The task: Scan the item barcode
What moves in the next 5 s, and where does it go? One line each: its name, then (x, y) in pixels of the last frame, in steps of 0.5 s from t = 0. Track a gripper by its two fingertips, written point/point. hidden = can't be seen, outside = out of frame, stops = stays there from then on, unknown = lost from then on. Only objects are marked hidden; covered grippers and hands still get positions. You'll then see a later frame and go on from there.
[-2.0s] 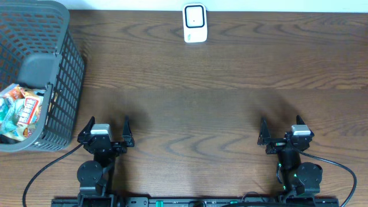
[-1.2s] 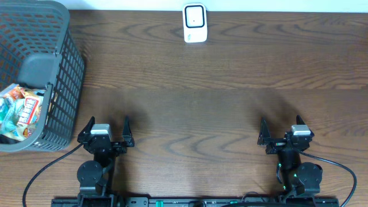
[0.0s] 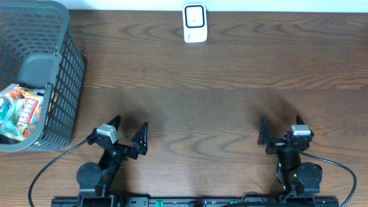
yellow and white snack bag: (26, 114) (26, 114) hidden (26, 114) (26, 114) (26, 114) (26, 114) (26, 114) (26, 113) (36, 105) (72, 76)
robot's left gripper: (120, 117)/(145, 124) (84, 104)/(116, 118) (78, 68)/(114, 62) (5, 37)/(43, 16) outside/(2, 53) (7, 107)/(37, 91) (18, 116)/(47, 102) (20, 117)/(49, 107) (38, 116)/(40, 116) (28, 93)/(29, 93) outside

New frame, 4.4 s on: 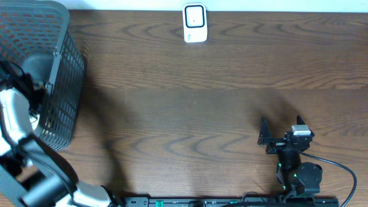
yellow and white snack bag: (29, 110) (65, 82) (101, 53) (135, 43) (166, 60) (197, 77) (209, 84) stops
robot's left gripper: (37, 107)/(38, 107) outside (40, 27)/(41, 27) (160, 51)/(161, 50) (196, 79)/(197, 79) (194, 79)/(206, 77) (137, 36)/(166, 33) (3, 4)/outside outside outside/(31, 101) (17, 113)/(40, 110)

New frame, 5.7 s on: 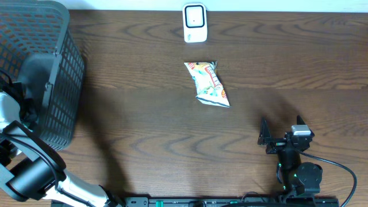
light teal wipes packet: (21, 118) (23, 120) hidden hidden (170, 47) (183, 88) stops
robot's left gripper: (16, 119)/(31, 116) (24, 114)/(25, 113) outside (91, 11)/(92, 10) (181, 49)/(182, 49) (174, 80)/(183, 77) (157, 58)/(176, 55) (28, 29)/(53, 14) outside/(6, 77) (11, 125)/(33, 107) (14, 137)/(32, 117)

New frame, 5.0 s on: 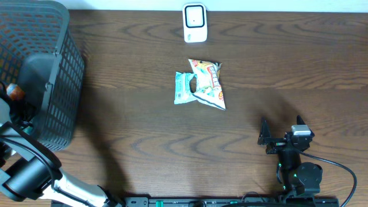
small teal tissue pack: (19, 133) (19, 133) hidden hidden hidden hidden hidden hidden (25, 25) (74, 45) (122, 64)
robot's left gripper: (14, 137)/(32, 117) (21, 129)/(29, 121) (19, 133)/(30, 121) (20, 138)/(31, 125) (16, 141)/(26, 127) (16, 135)/(22, 126) (16, 127)/(17, 126) outside (49, 27)/(50, 26) (145, 39)/(146, 39) (160, 67)/(161, 67)

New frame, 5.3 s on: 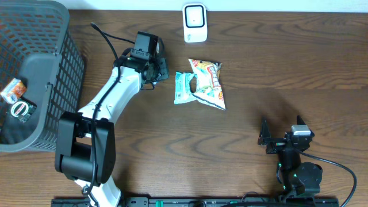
small teal tissue pack: (155, 77) (162, 79) (163, 79) hidden (163, 79) stops
robot's left gripper: (160, 72)/(162, 72) (158, 76)/(179, 73) (153, 89)/(178, 85) (166, 96)/(189, 92) (165, 75)/(190, 72) (126, 47)/(155, 43) (10, 46)/(42, 22) outside outside/(20, 73) outside/(29, 90) (7, 82)/(34, 85)

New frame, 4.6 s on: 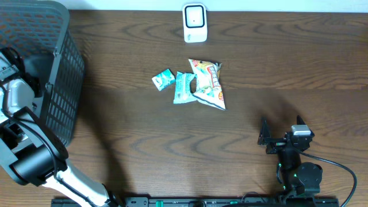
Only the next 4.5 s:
small orange tissue pack: hidden hidden hidden hidden hidden hidden (22, 24) (118, 25) (149, 71) (159, 90)
robot's left gripper: outside/(29, 90) (8, 81)/(35, 85) (8, 81)/(32, 86) (5, 87)/(21, 90) (15, 89)/(16, 89) (22, 65)/(23, 64) (20, 28)/(21, 27) (119, 30)/(120, 29) (145, 73)/(146, 72) (159, 95)/(160, 95)

